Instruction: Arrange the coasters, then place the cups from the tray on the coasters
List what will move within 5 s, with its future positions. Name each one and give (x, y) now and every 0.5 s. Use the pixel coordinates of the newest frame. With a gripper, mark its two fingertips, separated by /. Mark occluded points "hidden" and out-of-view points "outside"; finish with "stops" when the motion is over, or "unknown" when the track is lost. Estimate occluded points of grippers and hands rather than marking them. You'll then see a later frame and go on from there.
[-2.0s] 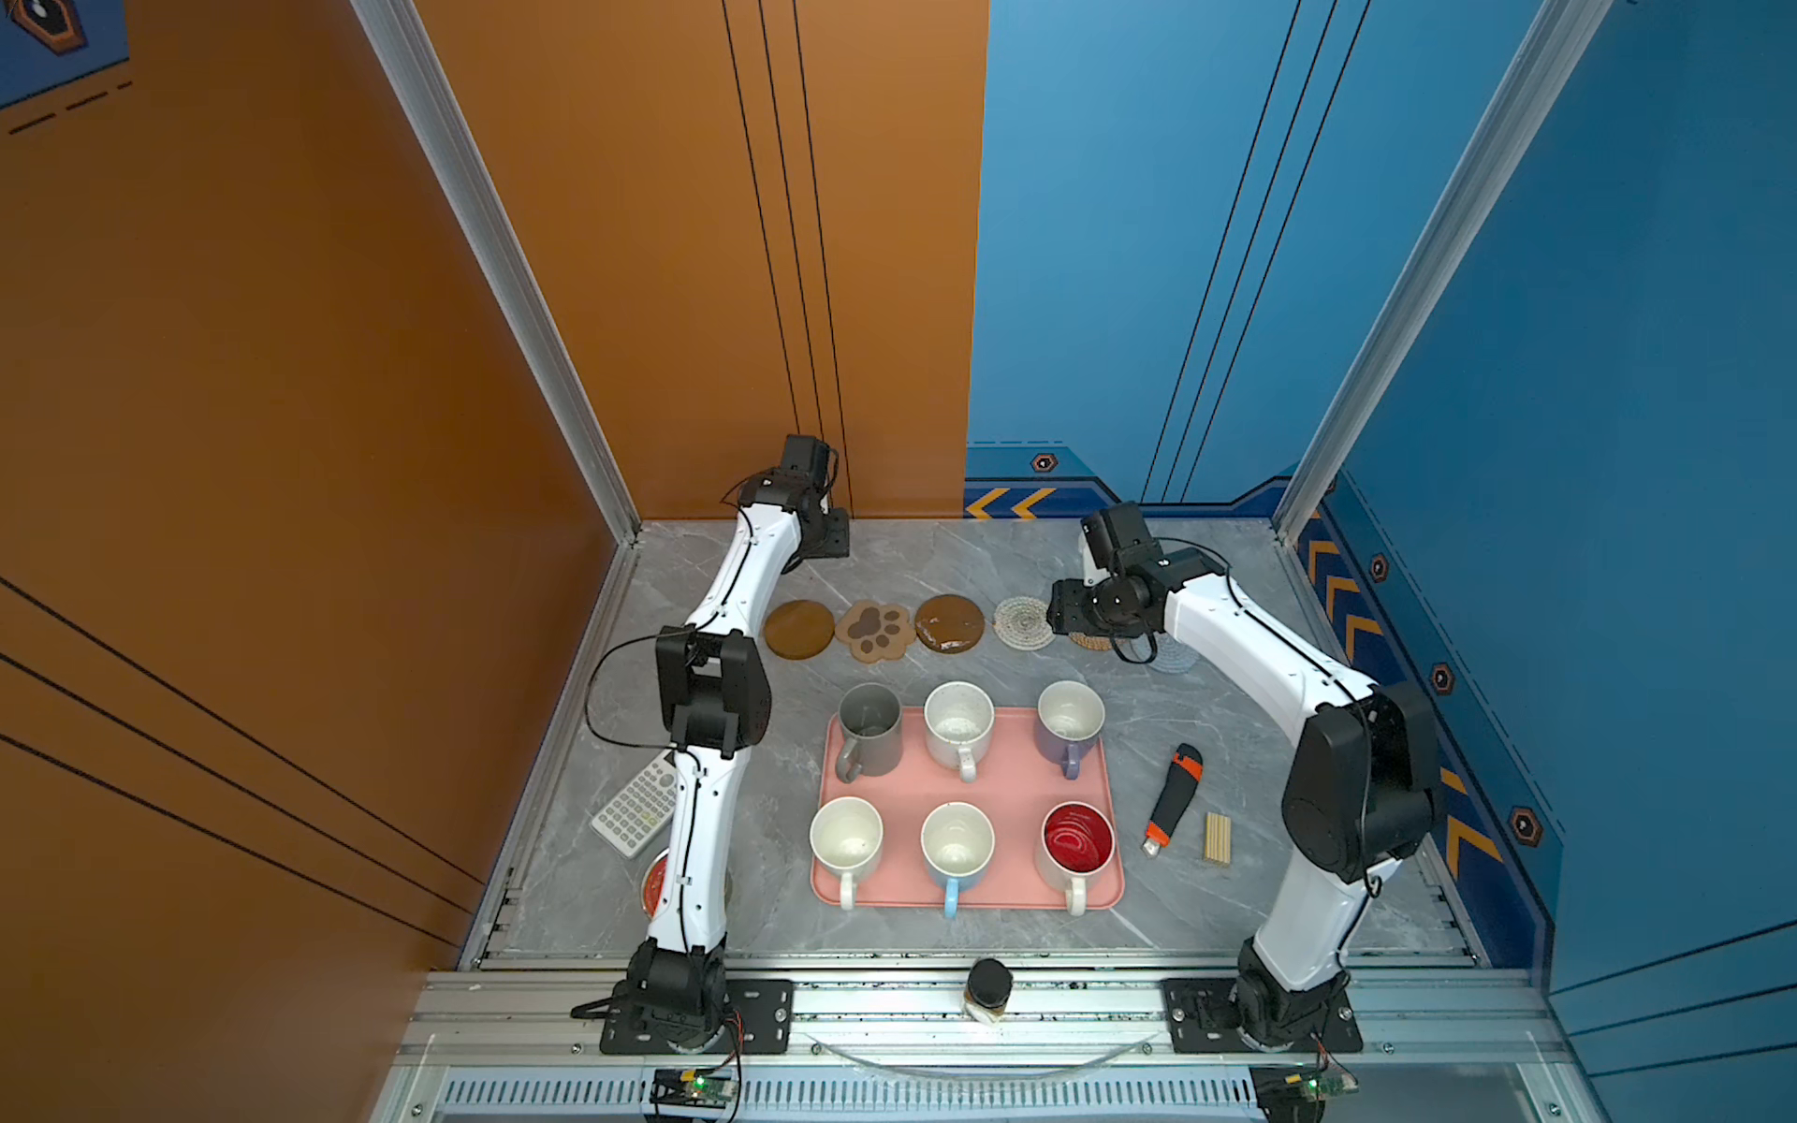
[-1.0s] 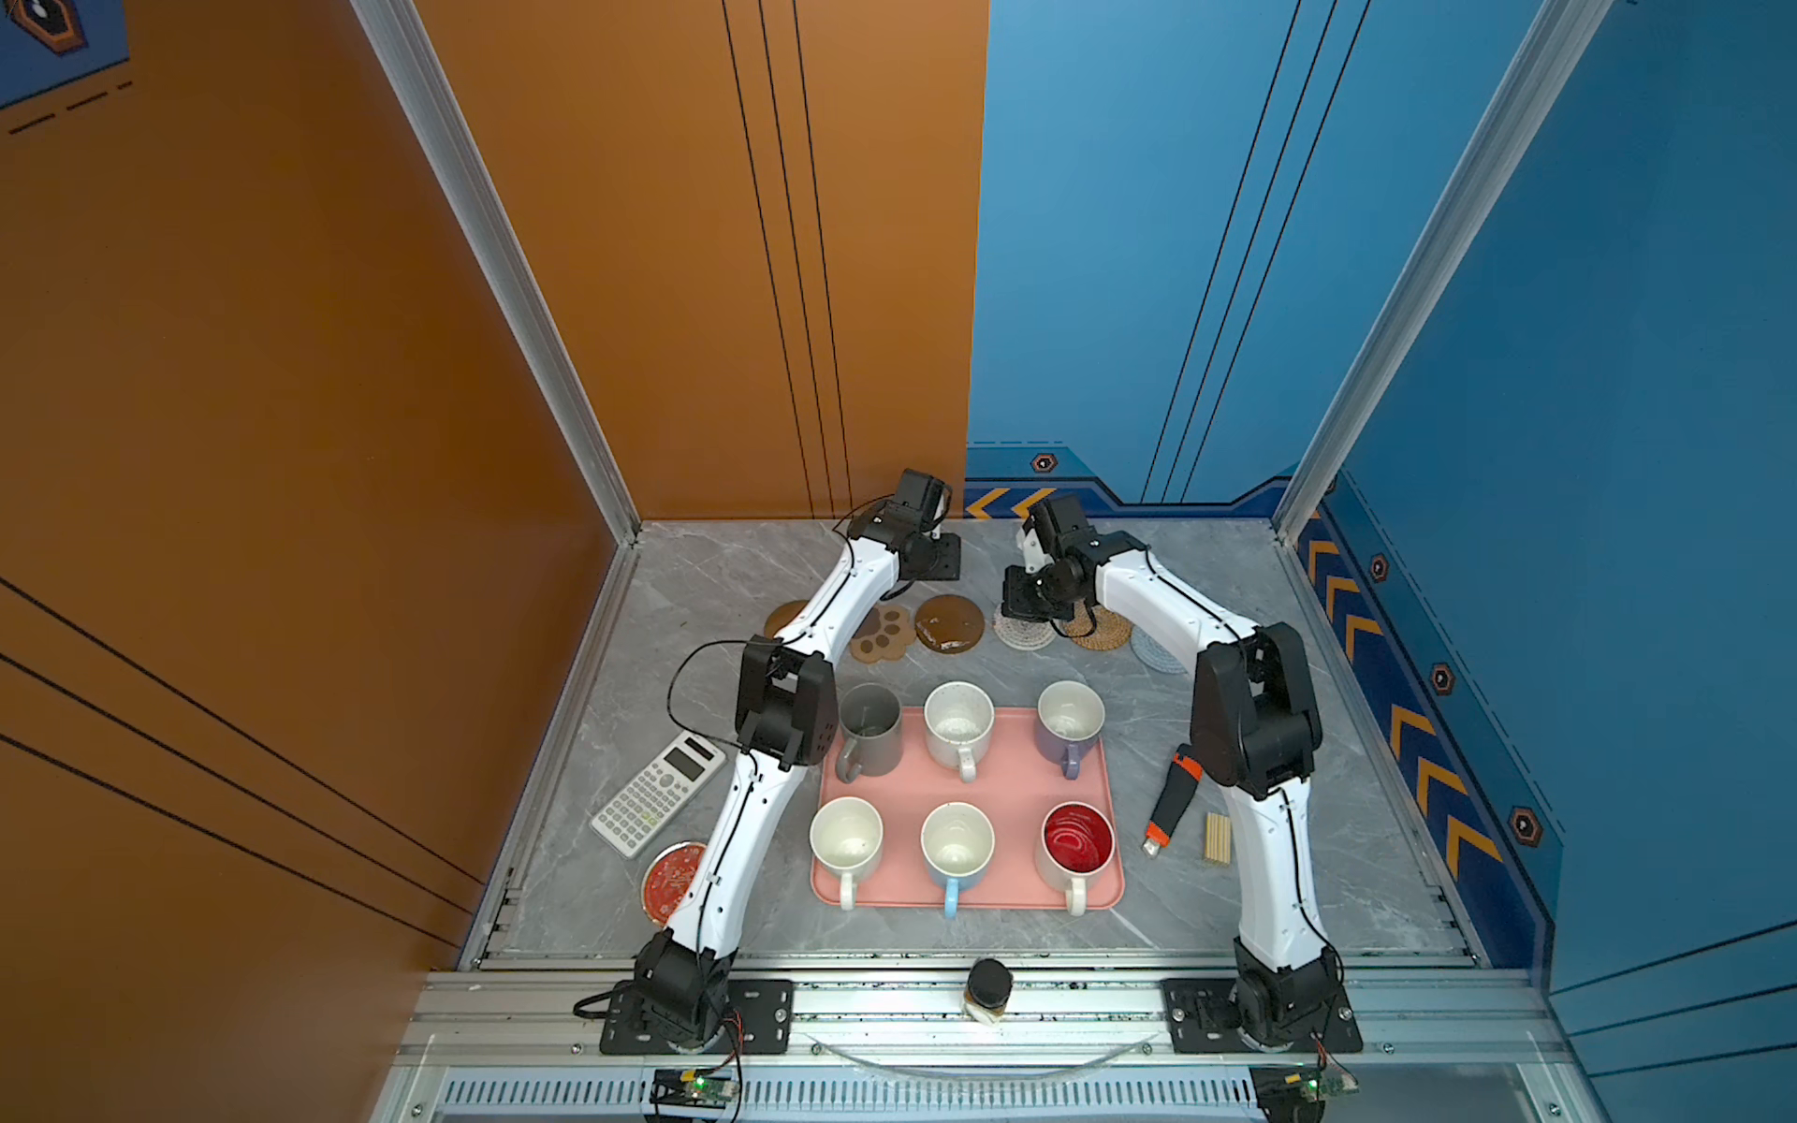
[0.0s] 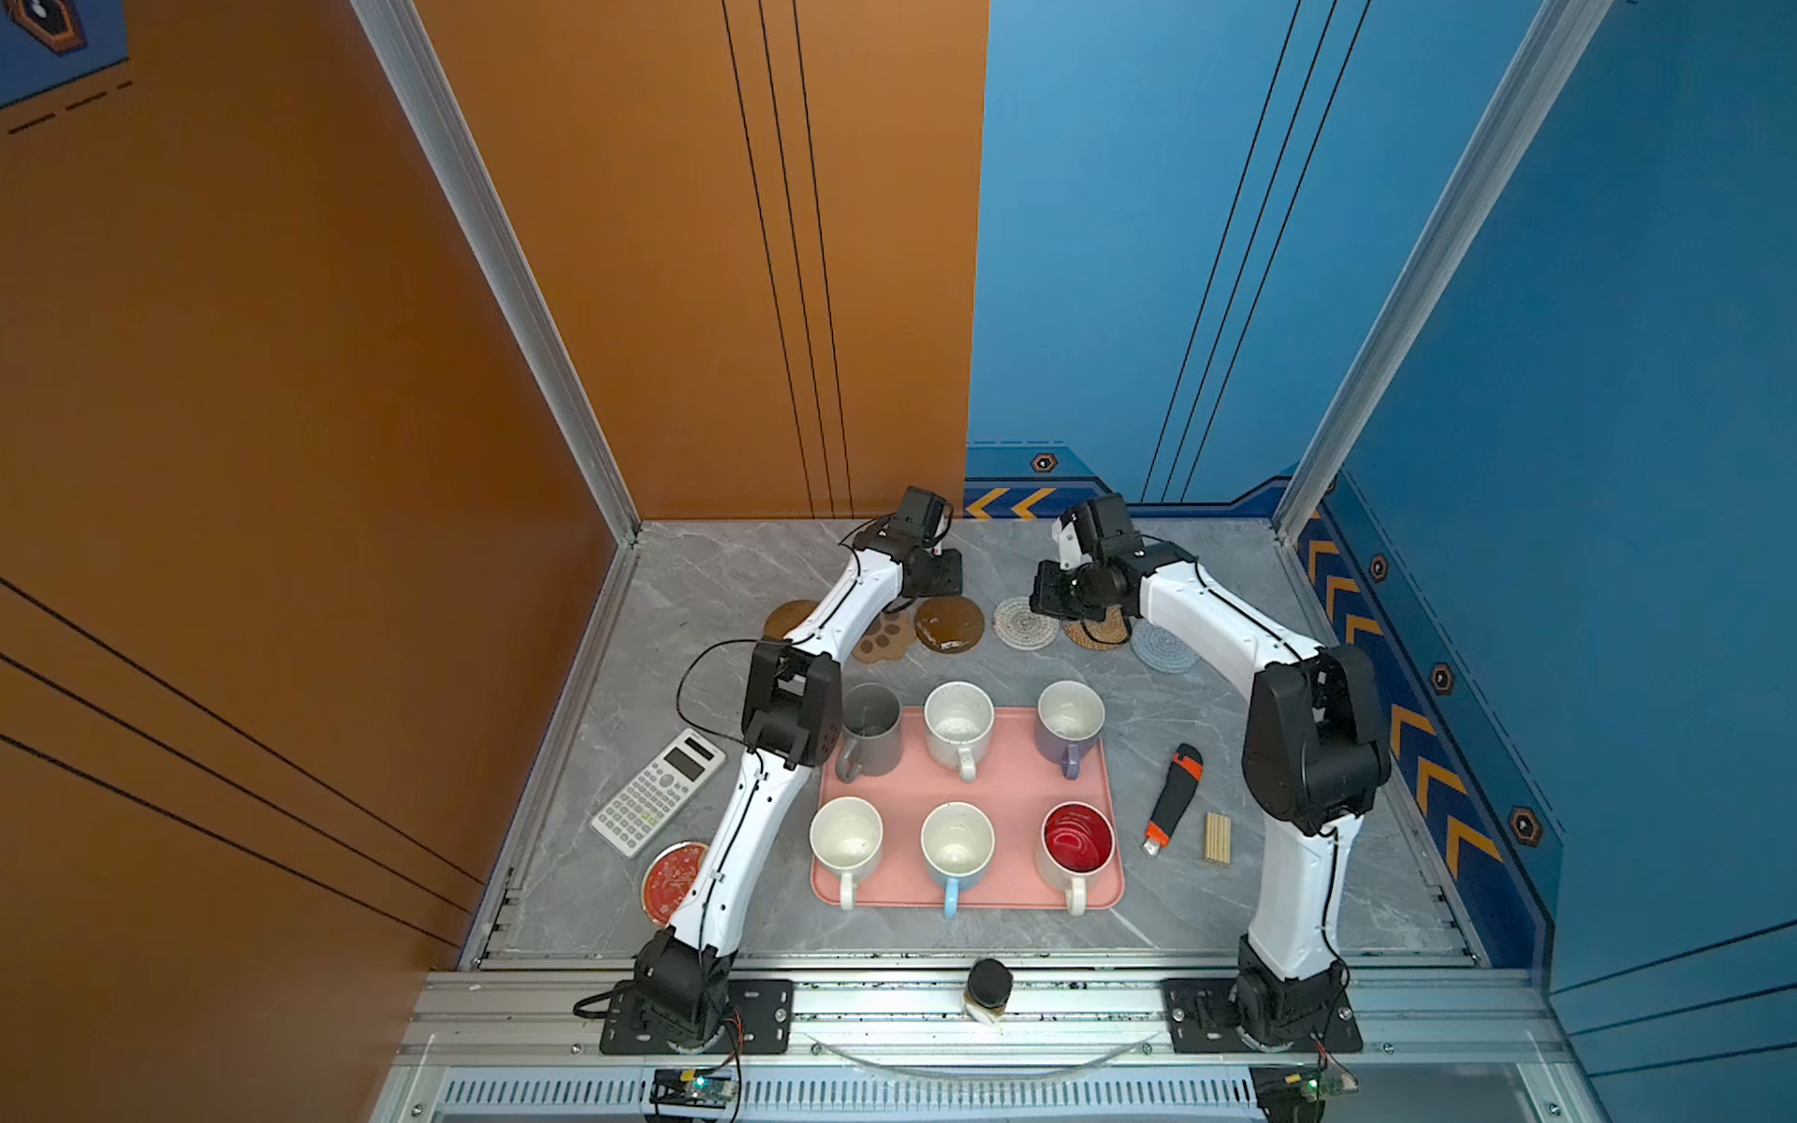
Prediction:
robot's left gripper: (935, 583)/(963, 581) (941, 593)/(969, 591) (944, 596)/(974, 596) (932, 547)/(964, 547) (943, 564)/(977, 568) (936, 570)/(971, 575) (934, 582)/(968, 588) (934, 571)/(969, 577) (923, 577)/(960, 584) (892, 595)/(931, 602) (882, 602)/(921, 607)
robot's right gripper: (1033, 600)/(1035, 601) (1035, 609)/(1036, 609) (1039, 610)/(1040, 610) (1030, 626)/(1031, 626) (1026, 621)/(1027, 622) (1024, 630)/(1025, 630) (1020, 638)/(1021, 639) (1027, 630)/(1028, 631) (1078, 603)/(1079, 603) (1090, 620)/(1091, 621) (1091, 627)/(1092, 627)

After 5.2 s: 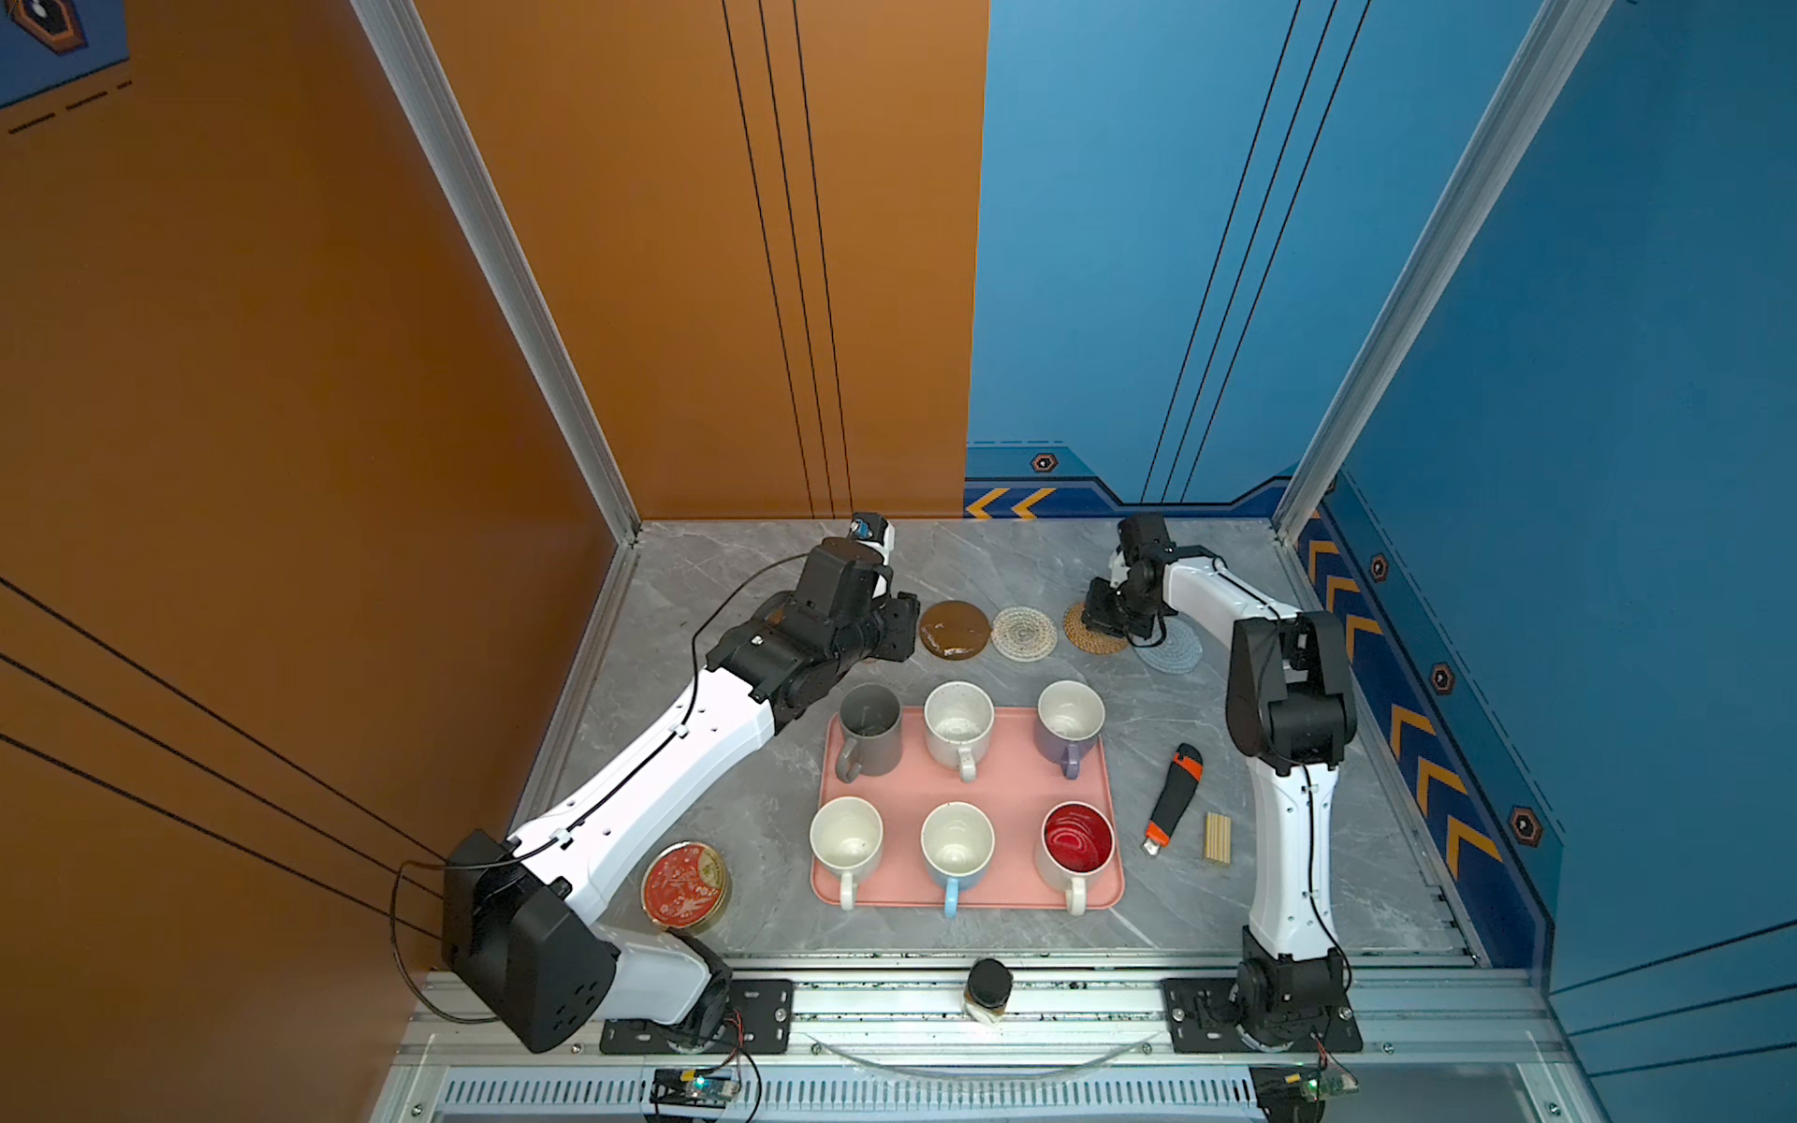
robot's left gripper: (880, 603)/(920, 609) (877, 608)/(917, 613) (873, 610)/(913, 615) (868, 616)/(908, 621) (864, 619)/(903, 624) (862, 618)/(901, 623) (860, 618)/(900, 622) (859, 620)/(899, 624) (854, 621)/(894, 625) (845, 624)/(885, 628) (831, 634)/(872, 637)
robot's right gripper: (1090, 627)/(1091, 627) (1069, 627)/(1070, 627) (1073, 625)/(1076, 626) (1133, 574)/(1137, 575) (1168, 625)/(1169, 626) (1161, 644)/(1162, 644) (1145, 640)/(1146, 641) (1145, 640)/(1146, 640) (1141, 637)/(1142, 638) (1143, 609)/(1155, 614) (1136, 577)/(1138, 578)

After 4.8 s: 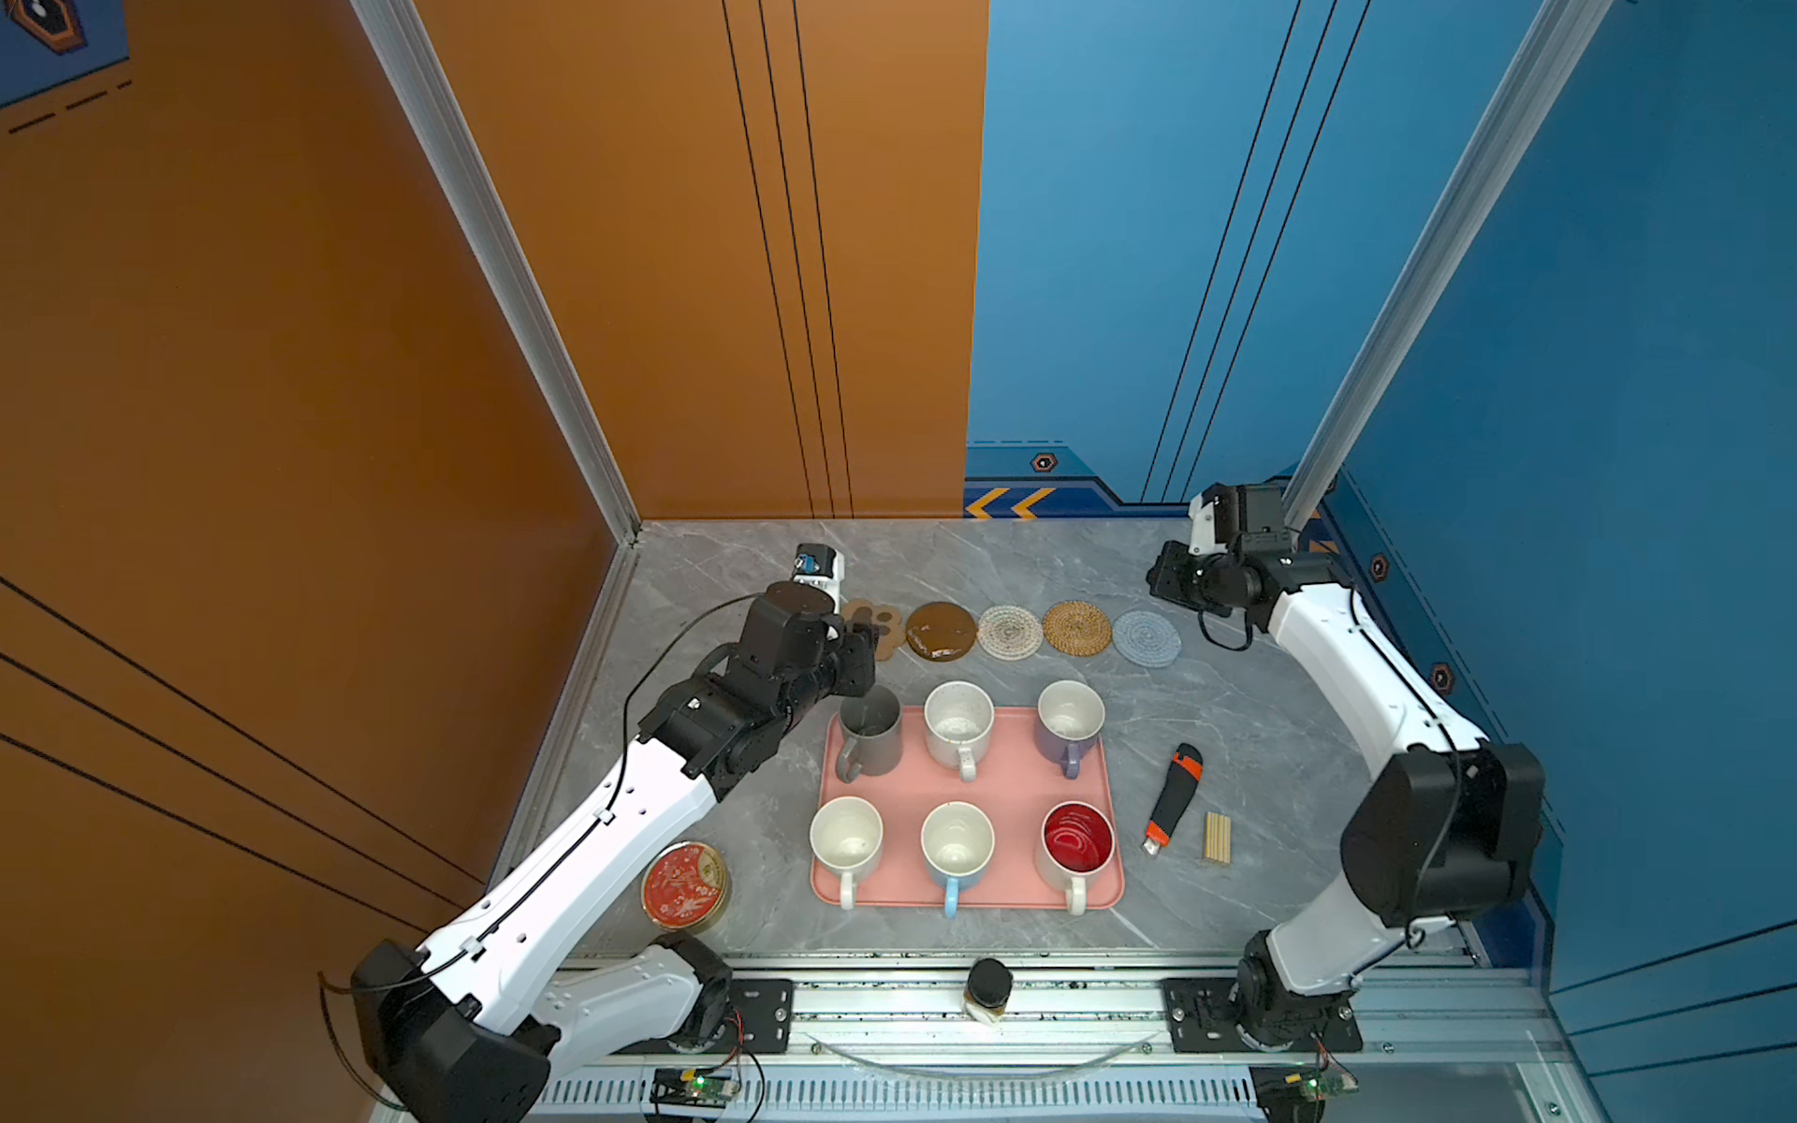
robot's left gripper: (836, 629)/(877, 632) (831, 642)/(872, 645) (829, 653)/(869, 656) (822, 663)/(862, 665) (809, 680)/(857, 683) (795, 702)/(848, 708) (788, 708)/(842, 714) stops
robot's right gripper: (1150, 577)/(1159, 580) (1143, 558)/(1145, 558) (1152, 573)/(1153, 573) (1173, 581)/(1189, 590) (1140, 675)/(1194, 692) (1116, 722)/(1176, 734) (1089, 735)/(1150, 743) (1072, 752)/(1124, 754) (1059, 745)/(1098, 748) (1060, 748)/(1089, 751) (1064, 757)/(1085, 759)

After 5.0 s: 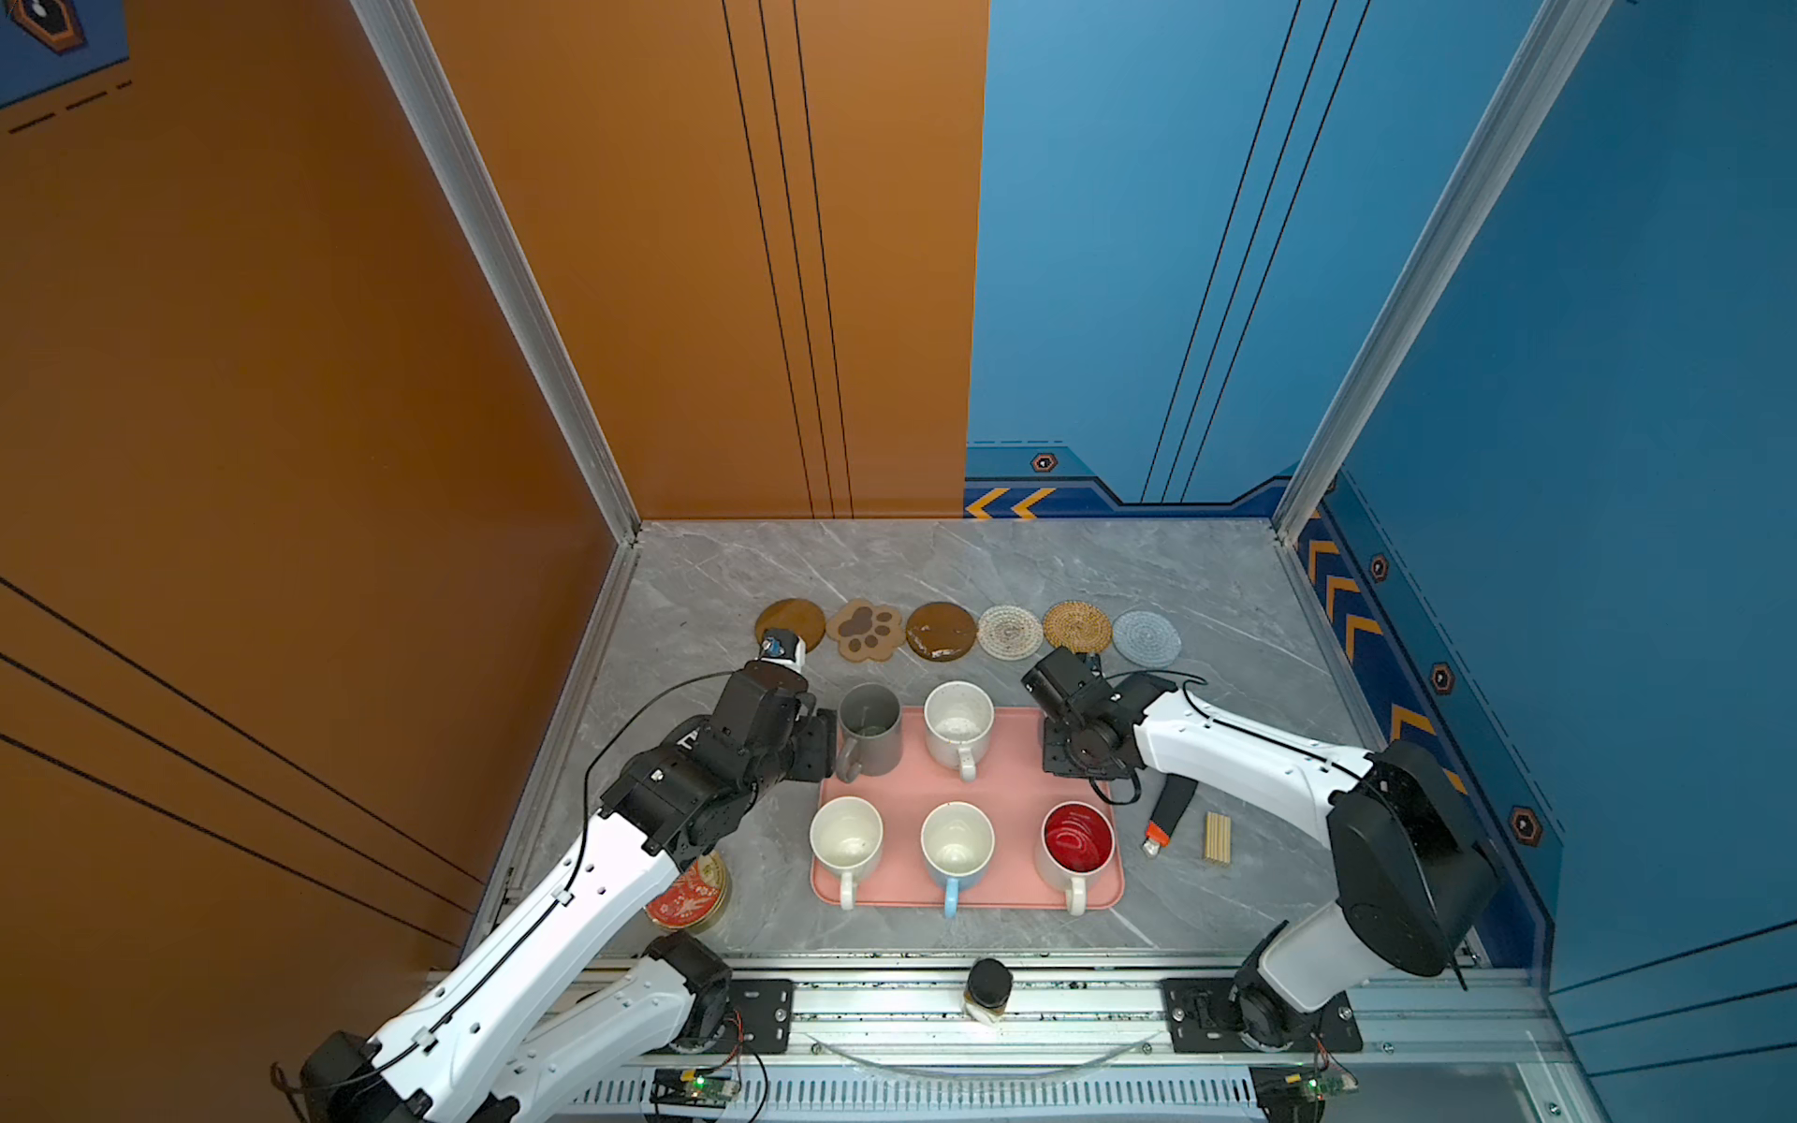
lavender mug: (1067, 724) (1067, 724) (1068, 722) (1076, 707) (1117, 662) (1162, 609) stops
robot's right gripper: (1064, 757)/(1085, 759) (1072, 762)/(1082, 763) (1070, 763)/(1078, 764) (1074, 743)/(1082, 744) (1125, 688)/(1134, 690) (1157, 651)/(1165, 652) (1151, 646)/(1158, 647) (1150, 644)/(1157, 645) (1148, 648)/(1155, 649) (1142, 649)/(1169, 654) (1154, 619)/(1209, 633)

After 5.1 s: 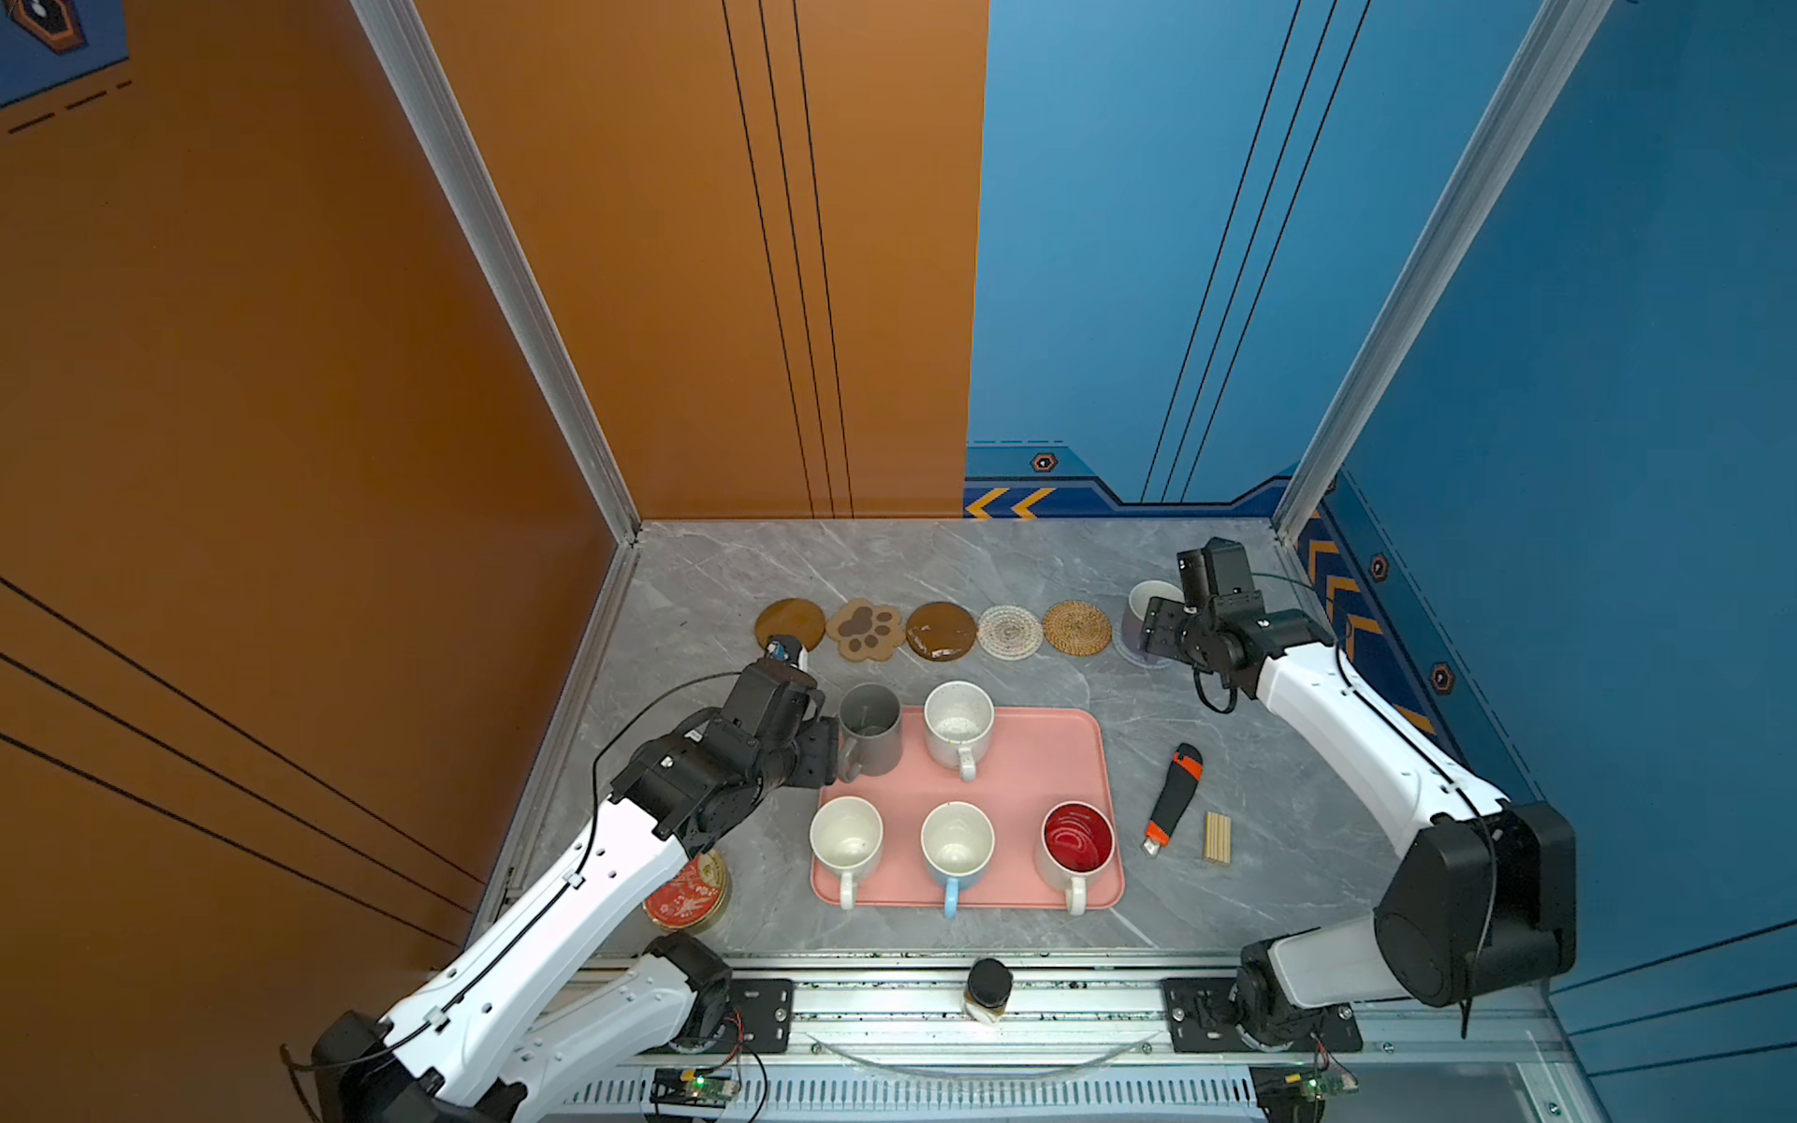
gray mug: (870, 730) (870, 730) (870, 730) (870, 730) (870, 730) (869, 728) (864, 722) (853, 670) (822, 613) (803, 594) (794, 596)
robot's left gripper: (779, 732)/(834, 736) (810, 749)/(856, 761) (829, 752)/(866, 765) (841, 748)/(869, 757) (847, 748)/(864, 754) (851, 751)/(859, 754) (845, 748)/(853, 750) (842, 710)/(851, 712) (814, 648)/(822, 649) (797, 632)/(805, 632) (787, 628)/(794, 628)
robot's right gripper: (1151, 625)/(1207, 640) (1138, 664)/(1194, 679) (1134, 678)/(1191, 694) (1134, 687)/(1191, 703) stops

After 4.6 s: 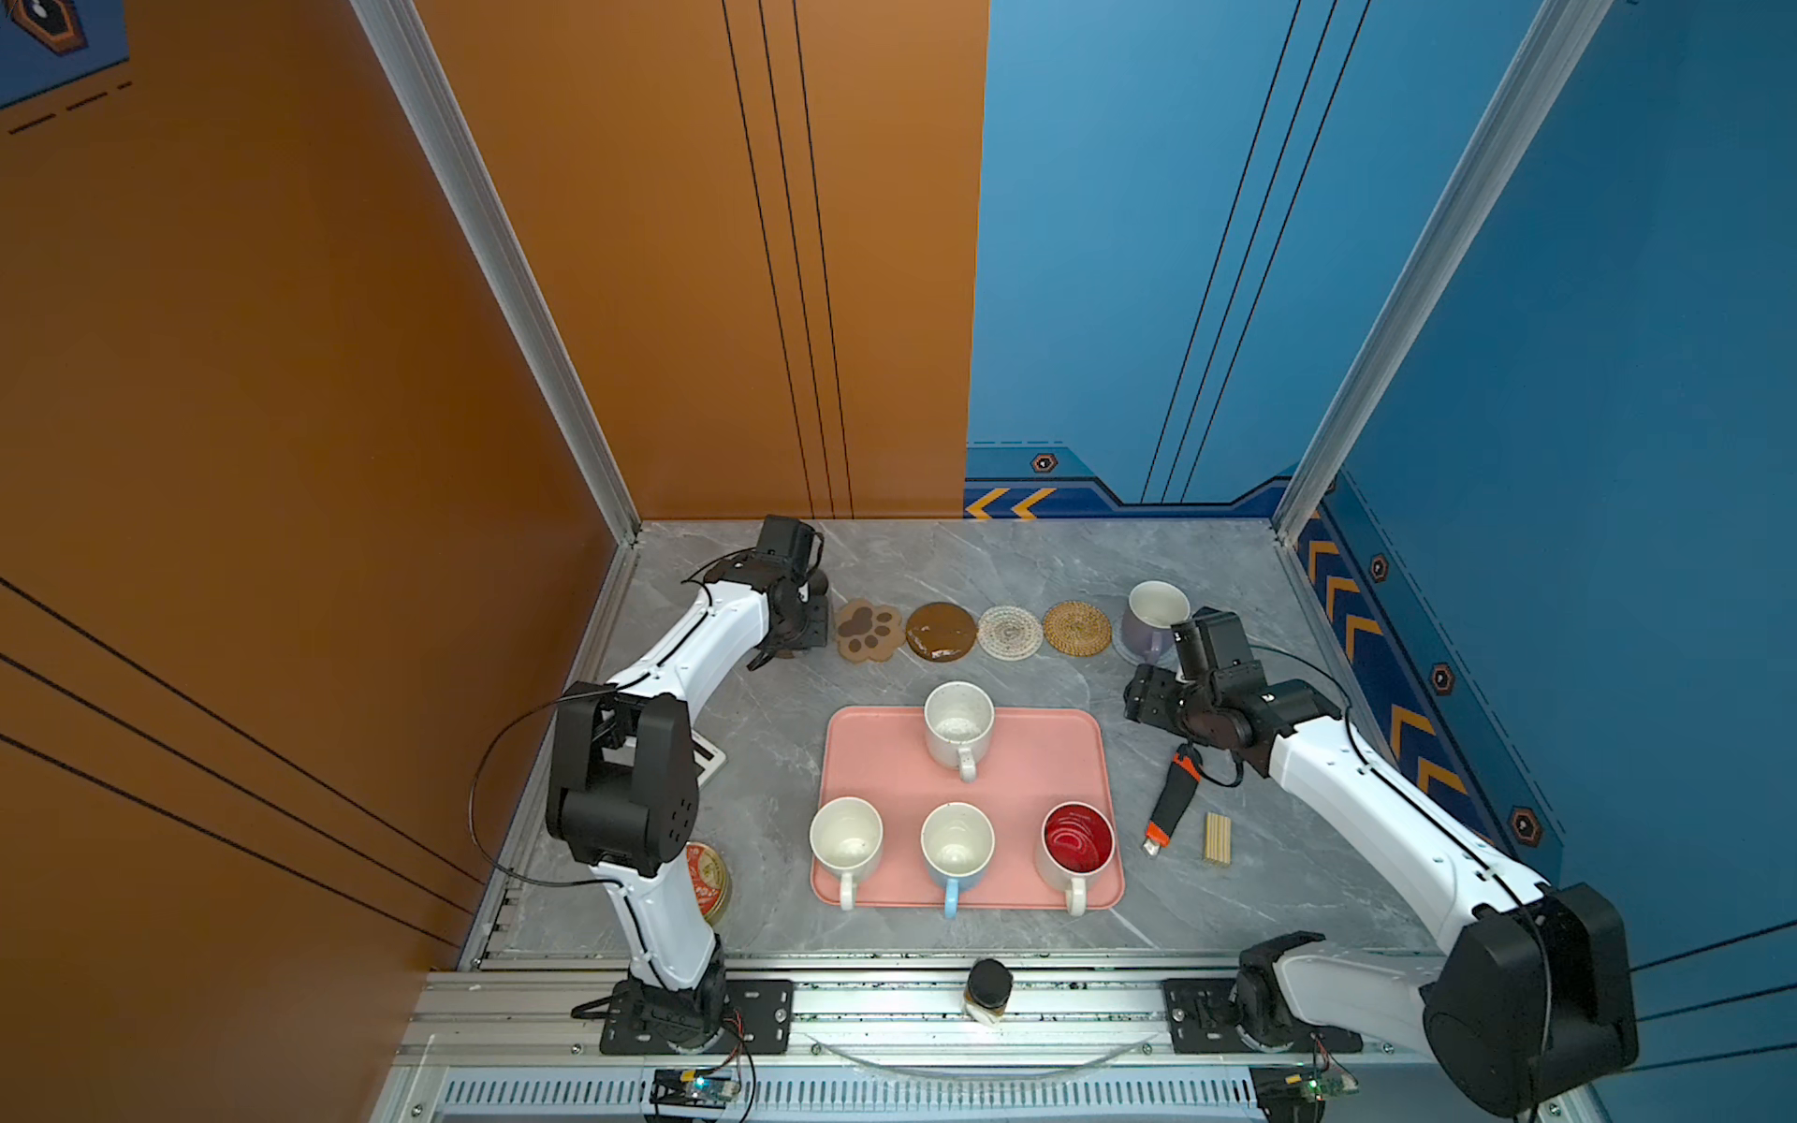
robot's left gripper: (796, 632)/(804, 633) (786, 628)/(793, 628) (779, 625)/(787, 625) (780, 626)/(788, 625) (778, 626)/(789, 626) (767, 622)/(796, 621) (772, 598)/(807, 598) (842, 628)/(882, 636) (852, 673)/(900, 687) (843, 703)/(891, 717) (841, 707)/(890, 720)
robot's right gripper: (1130, 694)/(1184, 711) (1131, 696)/(1185, 713) (1131, 699)/(1186, 716) (1130, 699)/(1184, 716) (1128, 699)/(1183, 716) (1126, 702)/(1183, 719) (1105, 700)/(1166, 711) (1030, 716)/(1089, 714) (971, 758)/(1028, 747) (954, 764)/(1005, 755) (951, 767)/(989, 761)

